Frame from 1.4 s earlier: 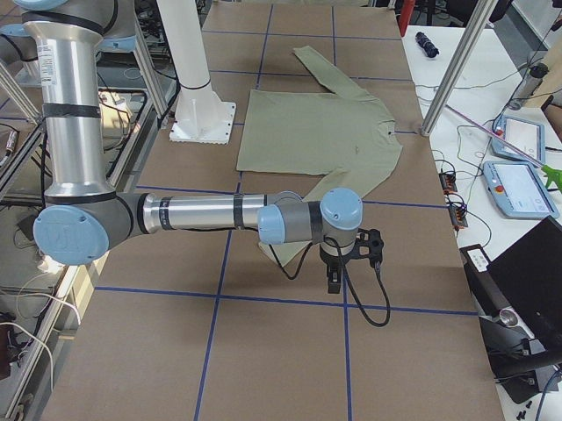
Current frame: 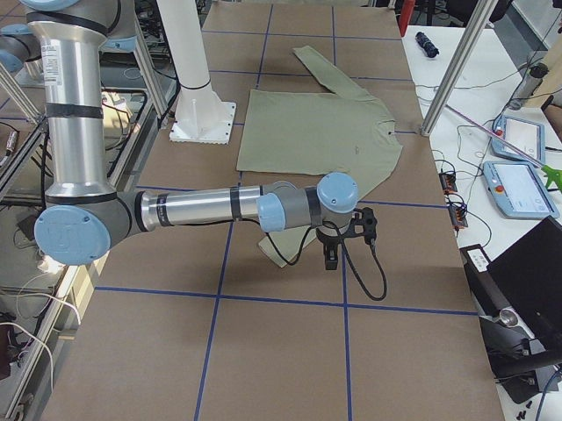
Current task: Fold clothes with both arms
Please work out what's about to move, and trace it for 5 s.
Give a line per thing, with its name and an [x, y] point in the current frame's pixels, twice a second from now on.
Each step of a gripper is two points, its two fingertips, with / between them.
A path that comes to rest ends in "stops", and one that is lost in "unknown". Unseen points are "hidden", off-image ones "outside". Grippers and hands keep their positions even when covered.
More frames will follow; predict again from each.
robot's right gripper: [328, 235]/[330, 264] [302, 235]/[303, 262] [288, 236]/[288, 261] [282, 243]/[282, 267] [281, 240]/[282, 262] [279, 241]/[280, 263] [277, 244]/[278, 267] [275, 248]/[276, 261] [275, 253]/[275, 253] [275, 250]/[276, 254] [274, 242]/[275, 263]

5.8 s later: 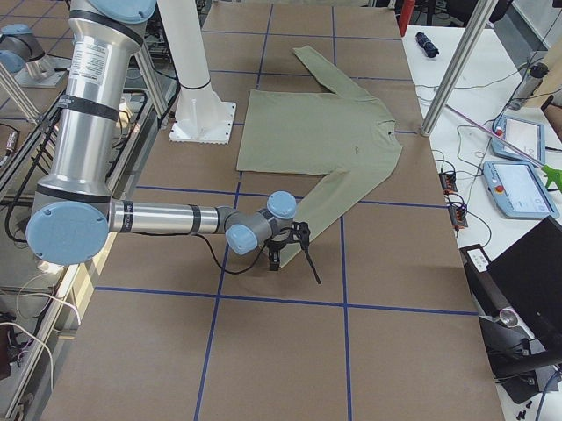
robot's right gripper: [272, 245]/[272, 267] [272, 249]/[273, 262] [273, 247]/[273, 248] [285, 227]/[285, 229] [325, 195]/[325, 196] [365, 152]/[365, 153] [372, 98]/[373, 99] [341, 78]/[342, 79] [323, 84]/[324, 84] [327, 83]/[327, 83] [330, 66]/[333, 72]

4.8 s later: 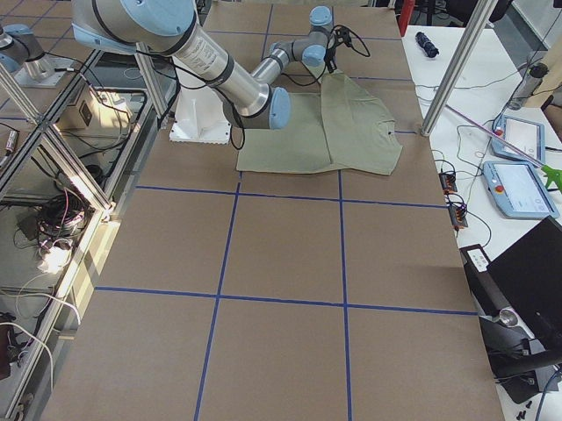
robot's left gripper: outside outside outside outside [327, 9]/[325, 15] [318, 22]/[319, 29] [303, 30]/[305, 37] [301, 42]/[303, 50] stops
robot's right gripper: [330, 70]/[331, 72] [331, 64]/[336, 77] [336, 74]/[340, 88] [340, 92]/[343, 104] [350, 95]/[354, 109] [361, 110]/[365, 125] [357, 149]/[362, 167] [346, 164]/[351, 183] stops

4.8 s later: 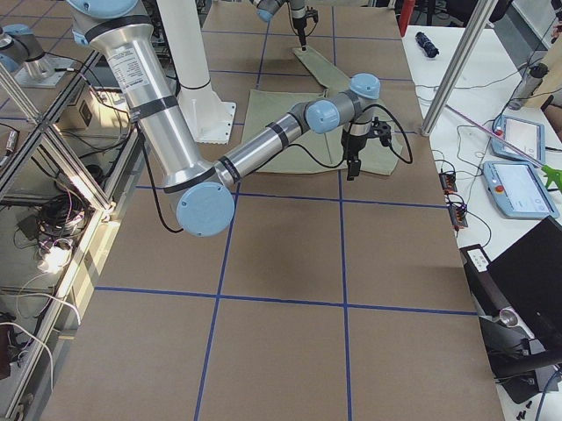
robot's left gripper: [301, 43]/[303, 51] [300, 44]/[302, 52] [300, 44]/[302, 52] [300, 47]/[302, 52] [300, 46]/[301, 52] [299, 46]/[300, 53] [299, 47]/[300, 54] [299, 49]/[300, 53] [300, 51]/[300, 51] [303, 53]/[303, 53] [327, 63]/[328, 63]
robot's right gripper: [345, 160]/[349, 179] [345, 160]/[349, 179] [345, 160]/[350, 179] [345, 160]/[350, 179] [345, 160]/[350, 179] [345, 160]/[350, 179] [345, 160]/[350, 179] [345, 160]/[349, 179] [345, 161]/[349, 180] [343, 164]/[347, 184] [338, 169]/[342, 189]

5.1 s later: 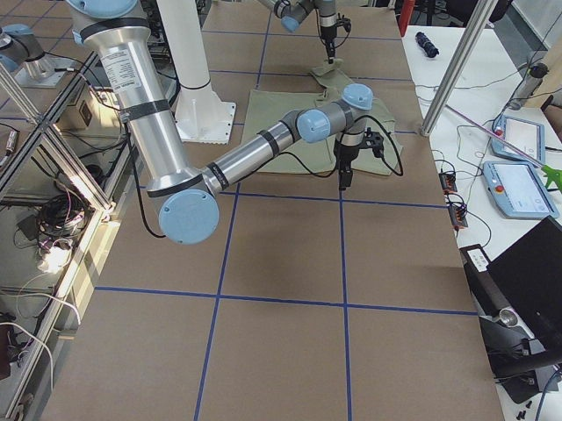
robot's left gripper: [333, 63]/[333, 63] [355, 64]/[355, 65] [349, 92]/[349, 92] [342, 113]/[342, 113] [333, 127]/[334, 127] [328, 130]/[330, 131] [325, 119]/[329, 122] [319, 92]/[318, 98] [311, 78]/[309, 84] [307, 74]/[305, 79] [305, 76]/[302, 81]
robot's right gripper: [337, 171]/[341, 190] [334, 180]/[337, 200] [333, 185]/[335, 206] [333, 187]/[334, 207] [334, 186]/[335, 207] [334, 184]/[335, 205] [333, 180]/[335, 201] [318, 161]/[317, 180] [287, 151]/[284, 168] [261, 150]/[255, 166] [250, 154]/[243, 169]

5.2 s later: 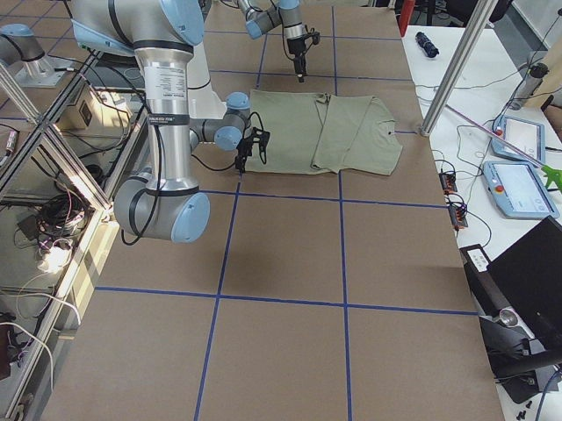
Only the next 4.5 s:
robot's left gripper: [304, 77]/[301, 83] [303, 77]/[301, 83] [303, 77]/[301, 83] [303, 78]/[301, 83] [303, 78]/[301, 83] [303, 78]/[301, 83] [303, 78]/[301, 83] [303, 78]/[300, 83] [281, 88]/[280, 94] [259, 87]/[260, 95]
robot's right gripper: [249, 157]/[243, 172] [249, 159]/[242, 174] [248, 160]/[242, 174] [246, 165]/[243, 172] [245, 165]/[241, 175] [243, 166]/[240, 175] [241, 169]/[240, 172] [241, 165]/[241, 166] [247, 161]/[247, 162] [251, 161]/[250, 162]

